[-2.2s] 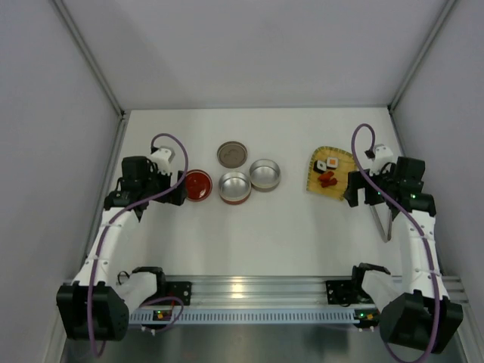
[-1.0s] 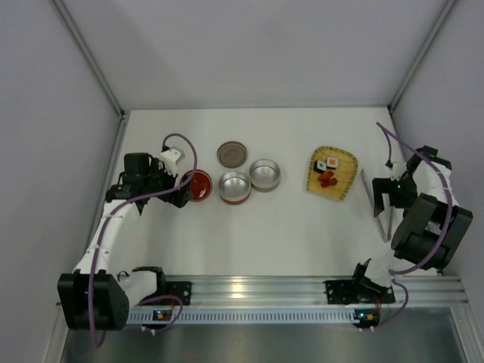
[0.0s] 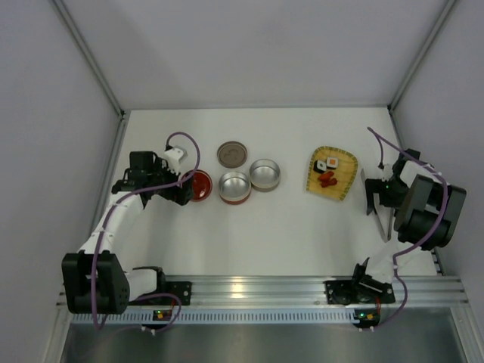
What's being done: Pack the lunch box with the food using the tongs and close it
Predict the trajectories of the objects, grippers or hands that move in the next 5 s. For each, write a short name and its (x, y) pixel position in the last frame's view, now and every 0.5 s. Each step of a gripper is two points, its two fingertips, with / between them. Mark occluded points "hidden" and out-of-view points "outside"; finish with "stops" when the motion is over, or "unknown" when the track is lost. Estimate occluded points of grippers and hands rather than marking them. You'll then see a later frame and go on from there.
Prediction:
metal tongs: (381, 202) (381, 202) (382, 192) (389, 176) (391, 167) (380, 173) (365, 178) (353, 172) (351, 162) (352, 156) (350, 158)
robot's right gripper: (368, 214)/(394, 215) (370, 209)/(391, 211) (371, 204)/(383, 205) (387, 171)/(398, 172) (384, 174)/(395, 171) (370, 181)/(379, 176) (366, 189)/(374, 183) (348, 182)/(356, 176) (351, 167)/(358, 157) stops

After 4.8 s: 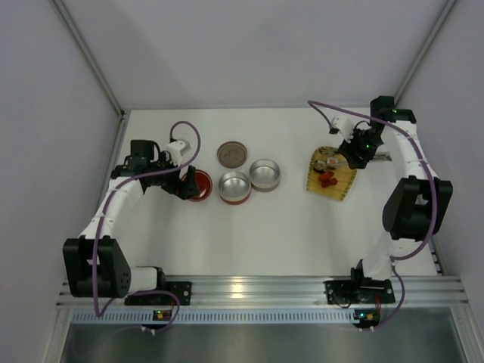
metal tongs: (350, 157) (349, 159) (349, 161) (343, 149) (287, 159) (270, 166) (265, 170) (263, 173) (263, 172) (262, 177) (264, 177)
sushi roll with green centre: (320, 166) (320, 166) (320, 165) (312, 154) (255, 167) (241, 175) (238, 181) (237, 185) (237, 185) (238, 189) (239, 190)
robot's left gripper: (182, 182)/(200, 192) (182, 184)/(200, 193) (182, 183)/(200, 192) (183, 184)/(200, 192) (171, 184)/(189, 186) (172, 184)/(190, 186) stops
robot's right gripper: (350, 168)/(355, 157) (350, 171)/(354, 160) (350, 170)/(353, 164) (345, 155)/(348, 149) (286, 168)/(287, 160) (272, 173)/(273, 165) (267, 177)/(268, 169) (266, 180)/(267, 173) (267, 180)/(268, 172) (266, 185)/(267, 177) (267, 185)/(268, 173)

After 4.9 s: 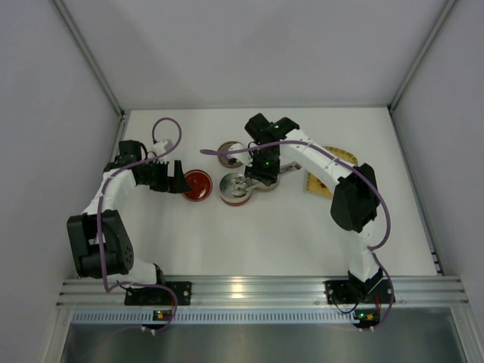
metal tongs: (265, 178) (262, 173) (307, 158) (339, 155) (343, 166) (341, 164) (341, 167) (341, 172) (342, 175) (341, 170) (306, 166)
sushi roll with orange centre: hidden hidden hidden (332, 163) (332, 163) (332, 163) (332, 163) (333, 163) (333, 162) (328, 161) (280, 162)
robot's right gripper: (267, 185)/(268, 175) (266, 182)/(267, 172) (277, 159)/(280, 149) (338, 165)/(345, 162) (339, 170)/(351, 169) (338, 168)/(350, 168) (337, 171)/(350, 171) (335, 179)/(348, 179) (337, 180)/(348, 181) (342, 174)/(351, 174) (320, 161)/(326, 157)

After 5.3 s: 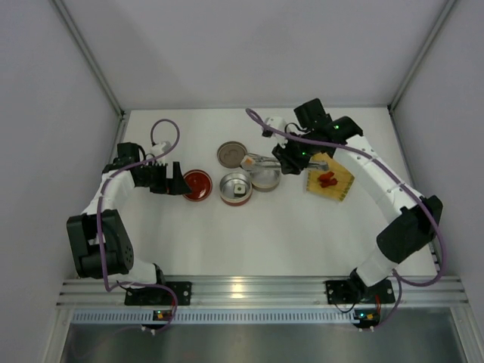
metal tongs: (283, 163) (271, 172) (264, 178) (261, 176) (258, 175) (256, 175) (256, 175) (256, 176) (261, 168) (273, 156) (272, 168)
sushi roll with orange centre: (248, 163) (239, 179) (234, 189) (231, 187) (229, 186) (226, 184) (226, 184) (226, 185) (229, 176) (235, 160) (235, 173)
robot's right gripper: (283, 172)/(286, 164) (268, 184)/(268, 177) (266, 185)/(266, 178) (264, 185)/(264, 177) (261, 183)/(261, 175) (259, 182)/(259, 175) (258, 181)/(259, 174) (258, 185)/(259, 174) (260, 180)/(262, 171) (279, 159)/(281, 151) (275, 178)/(276, 171)

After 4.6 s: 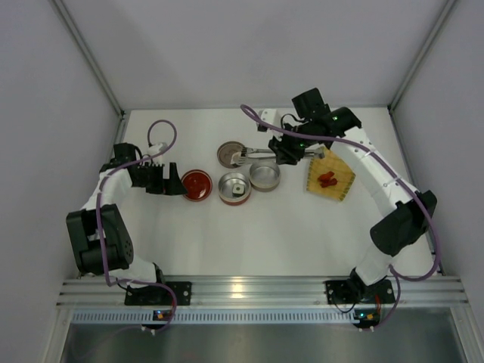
metal tongs: (276, 155) (270, 172) (265, 177) (261, 177) (260, 179) (260, 176) (301, 165) (337, 162) (356, 170) (354, 177) (351, 181)
sushi roll with orange centre: (237, 159) (234, 177) (229, 185) (227, 186) stops
robot's right gripper: (278, 162)/(279, 154) (273, 183)/(274, 176) (266, 183)/(268, 177) (262, 183)/(263, 177) (261, 189)/(263, 181) (261, 187)/(264, 176) (278, 171)/(281, 161) (342, 171)/(348, 164) (354, 181)/(361, 173) (351, 188)/(358, 180) (348, 189)/(356, 181)

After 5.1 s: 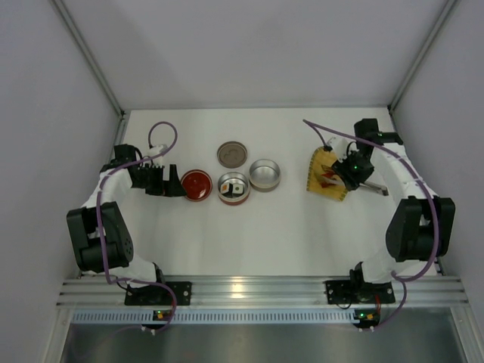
metal tongs: (350, 181) (351, 166) (347, 163) (351, 166) (356, 170) (357, 163) (346, 155) (303, 159) (293, 169) (288, 172) (324, 165)
red sausage: (328, 175) (335, 172) (334, 172) (333, 170) (333, 169) (334, 162) (321, 154) (275, 159) (266, 171) (263, 178) (263, 181)
robot's right gripper: (349, 189)/(355, 182) (349, 174)/(353, 170) (346, 171)/(353, 164) (352, 176)/(360, 168) (356, 180)/(364, 172) (357, 180)/(362, 175) (354, 157)/(359, 153) (303, 165)/(307, 160) (290, 173)/(293, 168) (287, 183)/(293, 174) (307, 169)/(312, 160)

